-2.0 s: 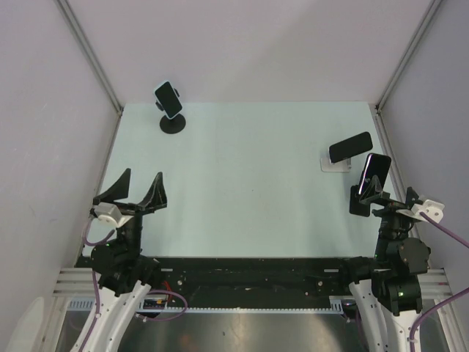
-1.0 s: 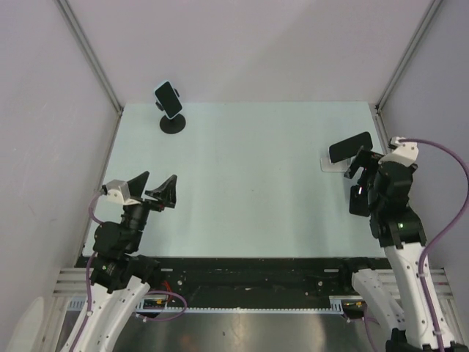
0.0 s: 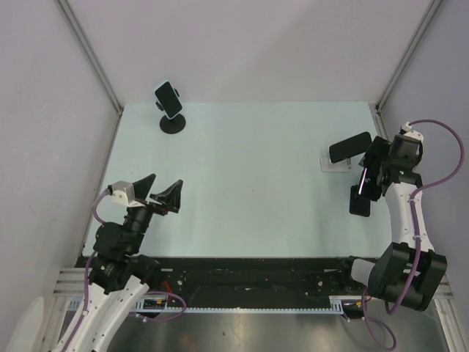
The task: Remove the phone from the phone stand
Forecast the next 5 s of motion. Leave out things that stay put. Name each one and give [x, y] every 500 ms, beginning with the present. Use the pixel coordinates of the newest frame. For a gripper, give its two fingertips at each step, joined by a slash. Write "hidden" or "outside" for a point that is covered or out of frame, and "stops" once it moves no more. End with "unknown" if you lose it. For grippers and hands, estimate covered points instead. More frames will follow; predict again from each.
black phone with shiny edge: [374, 175] [374, 175] [374, 175] [374, 175] [365, 165] [304, 166] [283, 174] [263, 182] [257, 181] [197, 156] [142, 154]
robot's left gripper: [156, 174]/[181, 179] [160, 174]/[185, 179] [161, 174]/[186, 179] [166, 174]/[190, 181] [175, 173]/[198, 181] [217, 175]/[236, 187] [243, 185]/[261, 204] [248, 191]/[255, 198] [249, 195]/[249, 196] [195, 168]/[197, 168] [144, 166]/[145, 166]
robot's right gripper: [368, 160]/[393, 172] [366, 160]/[390, 170] [365, 161]/[387, 170] [366, 161]/[388, 170] [360, 152]/[383, 160] [303, 155]/[323, 158] [265, 175]/[280, 174] [258, 178]/[273, 177] [262, 174]/[279, 173] [289, 174]/[313, 173] [291, 183]/[316, 180]

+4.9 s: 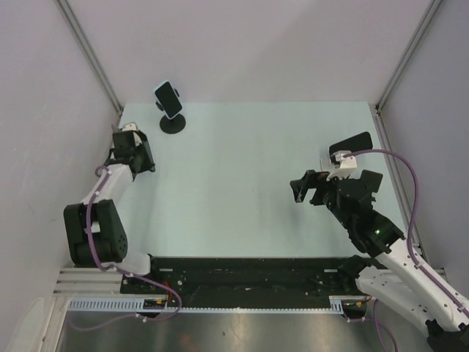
black phone with shiny edge: [144, 152] [133, 163] [128, 168] [126, 169] stops
robot's left gripper: [149, 164]/[151, 163] [137, 174]/[138, 174] [126, 183]/[143, 177] [123, 186]/[145, 178] [118, 187]/[140, 180] [109, 189]/[131, 182] [119, 171]/[143, 165] [173, 152]/[199, 156] [181, 166]/[205, 173] [184, 166]/[208, 174] [186, 166]/[210, 175]
robot's right gripper: [292, 181]/[317, 179] [286, 187]/[310, 184] [285, 190]/[309, 186] [285, 192]/[308, 188] [284, 192]/[307, 188] [283, 193]/[305, 188] [291, 187]/[316, 184] [324, 168]/[351, 175] [356, 172]/[381, 186] [361, 174]/[384, 189] [365, 174]/[382, 184]

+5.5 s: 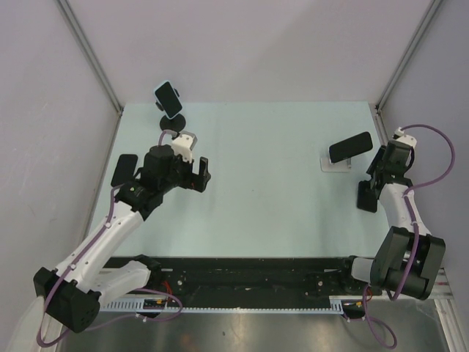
black folding phone stand: [372, 189] [370, 186] [369, 186] [369, 186] [369, 186] [366, 179] [369, 179] stops
robot's right gripper: [376, 167]/[384, 171] [366, 158]/[388, 167] [371, 168]/[394, 182] [367, 167]/[390, 181] [369, 167]/[387, 176] [364, 163]/[382, 167] [364, 165]/[382, 163] [362, 167]/[384, 163] [373, 144]/[401, 147] [370, 131]/[388, 143] [363, 139]/[375, 149]

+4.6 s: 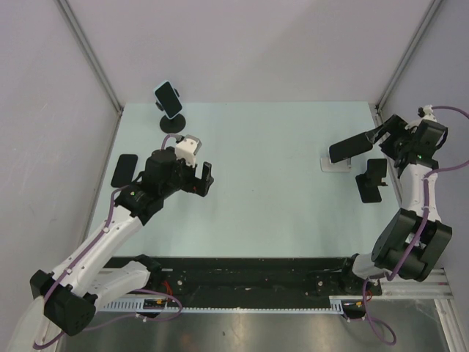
black phone: [350, 147] [350, 147] [350, 147] [347, 142] [309, 150] [260, 188] [251, 187] [244, 186] [244, 186] [231, 189] [188, 162]
robot's left gripper: [189, 169]/[213, 179] [190, 169]/[214, 180] [191, 169]/[214, 180] [192, 169]/[215, 181] [209, 172]/[229, 189] [232, 178]/[249, 202] [233, 178]/[251, 200] [230, 180]/[248, 201] [233, 183]/[248, 201] [217, 181]/[233, 197] [170, 166]/[190, 170]
robot's right gripper: [368, 133]/[384, 145] [362, 141]/[372, 150] [363, 145]/[363, 146] [366, 137]/[368, 138] [320, 150]/[322, 150] [271, 182]/[272, 182] [256, 182]/[257, 182] [256, 181]/[257, 180] [256, 181]/[257, 181] [271, 171]/[286, 173] [291, 174]/[310, 177]

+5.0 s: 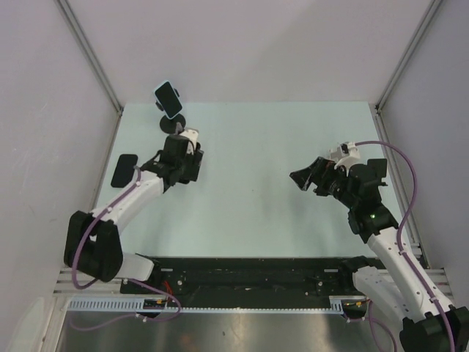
black phone: [191, 162] [153, 158] [148, 164] [147, 166] [147, 166] [148, 169] [146, 170] stops
robot's left gripper: [173, 166]/[193, 171] [143, 166]/[163, 167] [137, 174]/[156, 174] [138, 175]/[157, 174] [138, 175]/[157, 174] [137, 175]/[158, 175] [131, 176]/[154, 176] [133, 175]/[155, 174] [133, 174]/[155, 171] [132, 176]/[154, 171] [131, 174]/[152, 168]
robot's right gripper: [291, 174]/[310, 177] [288, 179]/[305, 181] [284, 178]/[300, 181] [280, 181]/[296, 184] [278, 182]/[293, 184] [278, 181]/[293, 184] [278, 181]/[293, 183] [278, 181]/[293, 183] [278, 181]/[293, 184] [277, 182]/[293, 184] [282, 179]/[300, 182]

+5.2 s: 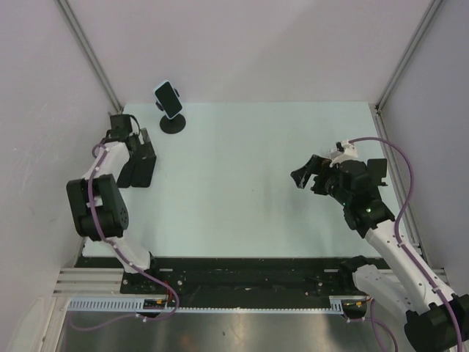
white phone stand: [338, 158] [338, 158] [338, 158] [338, 158] [335, 160] [329, 166] [315, 178] [271, 188] [262, 189] [259, 191] [256, 191]
robot's left gripper: [128, 163]/[150, 156] [184, 146]/[210, 152] [179, 175]/[204, 183] [179, 175]/[204, 183] [179, 175]/[205, 183] [180, 175]/[205, 184] [189, 176]/[213, 187] [221, 174]/[238, 186] [239, 179]/[247, 189] [252, 188]/[255, 193] [254, 192]/[254, 192]
robot's right gripper: [293, 173]/[314, 177] [322, 152]/[348, 162] [336, 149]/[357, 161] [340, 139]/[358, 153] [345, 142]/[358, 151] [339, 151]/[339, 151] [309, 158]/[309, 158] [264, 166]/[264, 166] [257, 168]/[257, 168] [255, 170]/[255, 170] [256, 178]/[257, 162]

